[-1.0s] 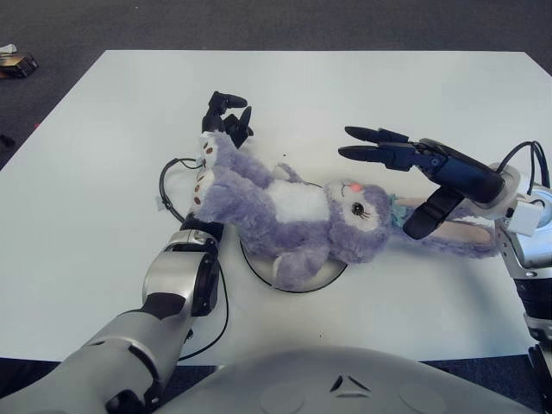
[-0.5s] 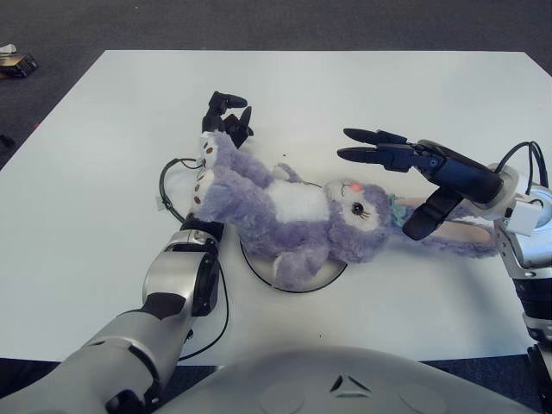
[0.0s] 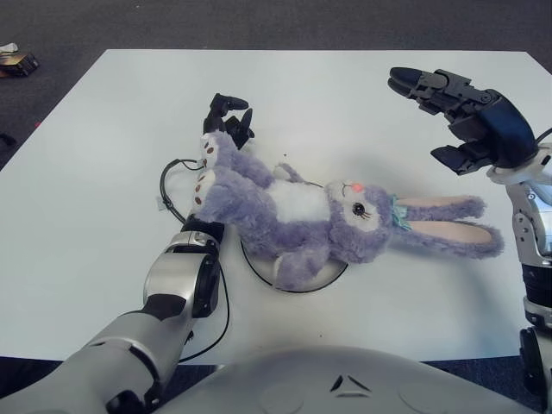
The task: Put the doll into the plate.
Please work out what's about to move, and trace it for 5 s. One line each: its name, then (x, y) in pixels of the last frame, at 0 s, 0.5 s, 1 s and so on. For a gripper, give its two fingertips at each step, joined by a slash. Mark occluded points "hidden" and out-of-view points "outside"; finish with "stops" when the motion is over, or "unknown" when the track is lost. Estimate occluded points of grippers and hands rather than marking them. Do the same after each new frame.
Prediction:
right gripper: (432, 153)/(391, 73) (439, 139)/(411, 71) (446, 124)/(432, 68) (454, 113)/(450, 70) (464, 112)/(458, 90) (469, 115)/(465, 105) (471, 121)/(472, 117) (471, 135)/(474, 132) (469, 148)/(473, 144) (456, 146)/(460, 142) (442, 145)/(445, 141)

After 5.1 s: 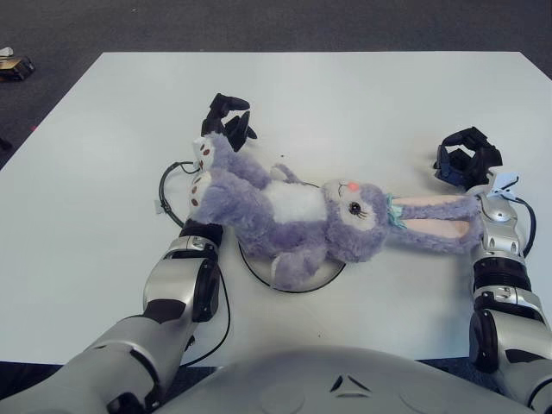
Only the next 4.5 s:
purple plush rabbit doll: (314, 215) (311, 218) (306, 221) (297, 221) (292, 221) (291, 221) (290, 221) (289, 221) stops
white plate with dark rim: (297, 235) (294, 236) (293, 236) (289, 237) (287, 237) (286, 237) (285, 237) stops
right gripper: (440, 146)/(443, 141) (430, 144)/(433, 139) (417, 141)/(420, 137) (407, 139)/(409, 135) (401, 137)/(403, 134) (399, 137)/(401, 134) (398, 136)/(401, 133) (403, 132)/(404, 130) (411, 131)/(409, 129) (419, 130)/(415, 128)

